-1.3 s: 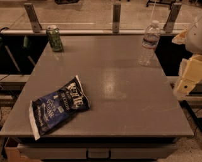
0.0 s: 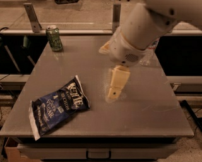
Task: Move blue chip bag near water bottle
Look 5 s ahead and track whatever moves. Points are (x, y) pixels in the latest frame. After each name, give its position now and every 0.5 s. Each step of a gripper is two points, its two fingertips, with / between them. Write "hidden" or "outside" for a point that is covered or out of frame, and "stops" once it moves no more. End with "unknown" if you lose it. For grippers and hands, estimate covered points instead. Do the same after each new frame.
blue chip bag: (59, 107) (59, 107) (59, 107) (59, 107) (59, 107) (59, 106) (60, 104) (63, 97) (79, 84) (81, 85) (97, 84)
robot gripper with yellow fingers: (110, 101)/(100, 51) (88, 108)/(80, 57) (87, 108)/(79, 56) (71, 111)/(65, 63) (60, 115)/(55, 69) (54, 116)/(51, 76) (54, 110)/(53, 84) (56, 99)/(57, 87) (72, 82)/(72, 76) (74, 83)/(74, 77) (89, 82)/(90, 76)

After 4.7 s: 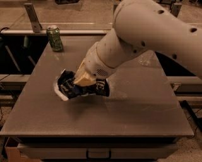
blue chip bag: (81, 85) (104, 82) (121, 81) (134, 80) (143, 76) (145, 71) (146, 69) (146, 70) (144, 74) stops
robot gripper with yellow fingers: (74, 84)/(75, 78) (96, 81)/(97, 75) (113, 81)/(113, 75) (125, 79)/(126, 74) (135, 75)/(136, 70) (137, 70)/(138, 64) (138, 68)/(139, 63) (139, 70)/(140, 62) (138, 76)/(140, 62) (142, 83)/(147, 48) (146, 89)/(153, 45)

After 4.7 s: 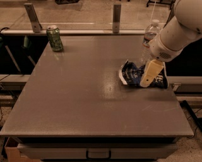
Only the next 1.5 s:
robot gripper with yellow fingers: (143, 86)/(149, 44) (148, 91)/(155, 46) (153, 96)/(161, 48) (156, 100)/(164, 50)

